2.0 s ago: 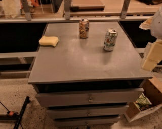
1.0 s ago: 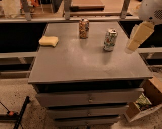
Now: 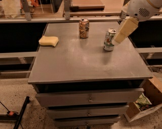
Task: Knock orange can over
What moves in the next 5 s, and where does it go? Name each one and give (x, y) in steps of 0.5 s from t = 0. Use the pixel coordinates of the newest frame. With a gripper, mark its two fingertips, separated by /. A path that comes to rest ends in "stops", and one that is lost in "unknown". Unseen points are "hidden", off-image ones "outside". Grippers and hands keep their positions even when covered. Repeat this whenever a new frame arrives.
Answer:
robot gripper: (114, 44)/(123, 9) (104, 37)/(113, 5) (98, 32)/(107, 3) (95, 29)/(105, 1) (93, 28)/(103, 1) (91, 26)/(102, 0) (91, 25)/(101, 0) (89, 26)/(97, 1) (88, 28)/(96, 4) (88, 30)/(96, 8) (87, 30)/(95, 9)

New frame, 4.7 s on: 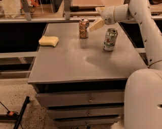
orange can: (84, 28) (84, 28) (84, 28) (84, 28) (84, 28) (84, 28) (84, 28) (83, 29) (84, 25) (85, 21) (88, 16)
robot gripper: (87, 30)/(96, 9) (86, 30)/(95, 9) (85, 32)/(94, 11) (84, 34)/(92, 14) (83, 36)/(91, 17) (82, 33)/(88, 19) (80, 31)/(86, 21) (80, 30)/(85, 22) (80, 27)/(85, 19) (82, 23)/(87, 14) (84, 19)/(89, 9)

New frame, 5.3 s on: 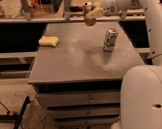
orange can: (89, 14) (92, 15) (96, 18) (96, 19) (92, 25) (89, 34) (96, 44) (100, 49) (102, 55) (101, 60) (99, 63)
robot gripper: (85, 17)/(91, 6) (88, 19)/(92, 7) (92, 23)/(96, 11) (93, 24)/(96, 12) (89, 30)/(91, 18) (88, 39)/(89, 27) (95, 50)/(95, 38) (98, 54)/(99, 42) (100, 60)/(101, 48) (99, 65)/(100, 54) (97, 68)/(98, 56)

